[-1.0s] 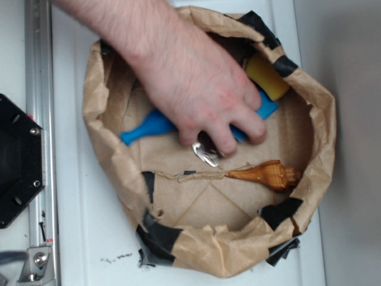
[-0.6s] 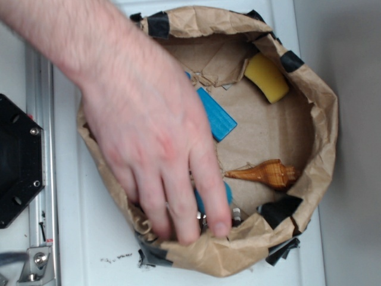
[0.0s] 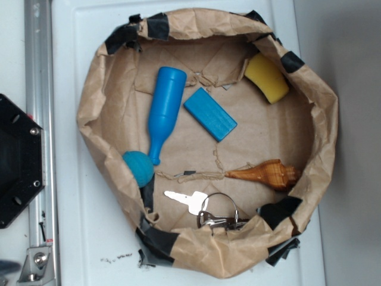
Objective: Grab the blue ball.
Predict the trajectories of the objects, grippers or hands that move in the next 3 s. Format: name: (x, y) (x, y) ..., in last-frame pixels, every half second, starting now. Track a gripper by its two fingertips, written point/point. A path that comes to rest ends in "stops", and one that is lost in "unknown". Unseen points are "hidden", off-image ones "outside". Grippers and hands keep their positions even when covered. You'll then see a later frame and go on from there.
black robot gripper: outside outside outside (179, 33)/(253, 24) (182, 69)/(256, 57) (159, 96)/(235, 87) (146, 113)/(223, 105)

